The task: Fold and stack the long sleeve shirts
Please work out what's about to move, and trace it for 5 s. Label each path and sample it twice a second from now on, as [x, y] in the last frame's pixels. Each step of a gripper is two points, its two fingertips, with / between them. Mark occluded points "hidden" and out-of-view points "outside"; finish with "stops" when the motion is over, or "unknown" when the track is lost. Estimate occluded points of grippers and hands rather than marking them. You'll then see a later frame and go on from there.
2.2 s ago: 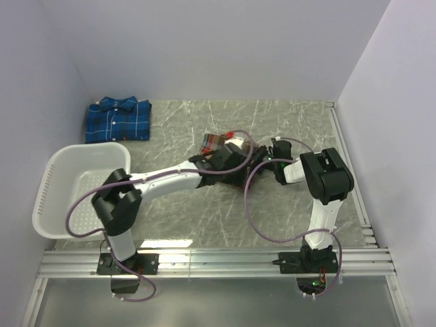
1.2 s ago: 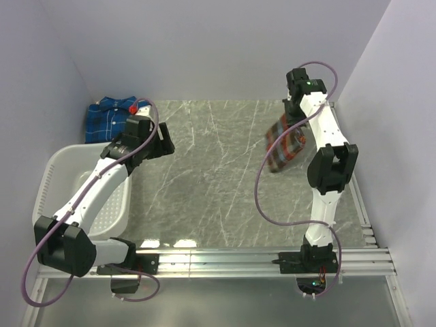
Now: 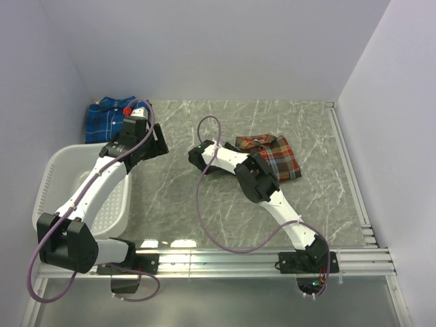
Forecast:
red plaid shirt: [270, 159] [265, 161] [260, 164] [249, 166] [238, 168] [234, 169] [235, 169] [235, 169] [236, 169] stops
robot's left gripper: [149, 153]/[167, 148] [147, 152]/[165, 147] [147, 151]/[164, 146] [148, 151]/[165, 146] [185, 143]/[200, 139] [209, 165]/[221, 159] [210, 167]/[222, 161] [210, 167]/[222, 160] [209, 167]/[221, 160] [211, 169]/[225, 162] [167, 128]/[185, 122]
robot's right gripper: [247, 165]/[251, 157] [219, 159]/[231, 151] [249, 169]/[251, 169] [213, 175]/[214, 174] [234, 145]/[242, 147] [251, 166]/[253, 169] [253, 147]/[255, 150] [264, 154]/[266, 157] [257, 184]/[260, 187] [267, 177]/[273, 180] [251, 171]/[265, 172]

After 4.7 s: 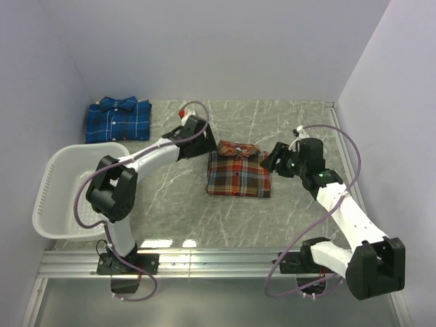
red plaid shirt: [238, 170] [238, 170] [238, 170] [238, 170] [241, 172] [245, 175] [246, 175] [246, 175] [246, 175] [248, 173] [244, 146]
blue plaid shirt: [119, 121] [119, 121] [119, 121] [130, 123] [165, 131] [185, 136] stops
robot's left gripper: [197, 154]/[214, 148] [149, 124]/[164, 121] [141, 130]/[154, 130] [151, 134]/[151, 134] [204, 149]/[204, 149] [202, 158]/[216, 155] [213, 179]/[226, 176] [212, 180]/[224, 177] [219, 179]/[225, 177] [224, 179]/[224, 179] [226, 139]/[226, 139]
robot's right gripper: [261, 164]/[273, 167] [250, 172]/[264, 173] [250, 177]/[264, 178] [251, 178]/[264, 178] [252, 178]/[266, 178] [267, 175]/[281, 179] [275, 184]/[285, 192] [273, 181]/[282, 188] [273, 182]/[276, 184] [275, 179]/[275, 179] [272, 153]/[272, 153]

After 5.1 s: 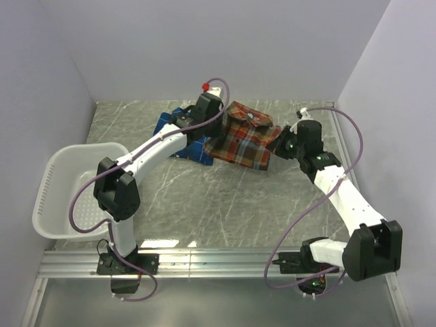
red plaid shirt: [243, 137] [214, 134] [186, 131] [185, 133] [185, 134] [187, 134] [187, 134] [187, 134] [187, 134] [188, 131] [167, 123]
blue plaid shirt: [185, 136] [185, 136] [185, 136] [185, 136] [185, 136] [185, 136] [185, 136] [185, 136] [185, 136] [187, 134] [166, 126]
robot's left gripper: [220, 131]/[220, 131] [181, 113]/[181, 113] [161, 124]/[161, 124] [159, 128]/[163, 128] [150, 115]/[163, 111] [203, 139]/[206, 139] [197, 140]/[213, 136] [179, 165]/[192, 150] [189, 164]/[197, 149] [200, 156]/[201, 153] [180, 145]/[180, 143]
robot's right gripper: [268, 146]/[268, 146] [231, 131]/[231, 131] [211, 134]/[211, 134] [208, 138]/[211, 139] [216, 128]/[228, 129] [238, 149]/[249, 152] [245, 148]/[256, 151] [254, 155]/[265, 157] [256, 157]/[267, 159] stops

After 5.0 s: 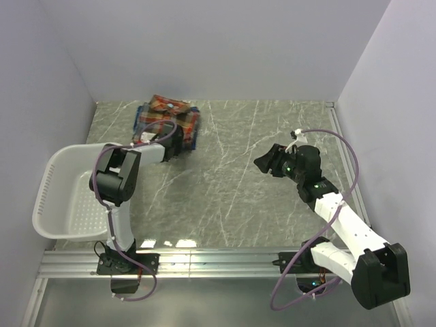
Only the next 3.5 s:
red plaid shirt: [167, 123] [134, 115] [130, 116] stops
blue plaid shirt: [166, 126] [134, 119] [130, 120] stops
robot's left gripper: [179, 145]/[180, 143] [151, 135]/[151, 133] [141, 141]/[145, 125] [138, 130]/[146, 110] [110, 106]/[129, 89] [64, 159]/[91, 144] [72, 182]/[95, 167] [82, 182]/[101, 166]
robot's right gripper: [255, 160]/[266, 162] [255, 162]/[265, 164] [255, 163]/[266, 165] [262, 158]/[275, 161] [295, 146]/[315, 154] [325, 159]/[350, 168] [318, 168]/[342, 176] [318, 166]/[342, 174]

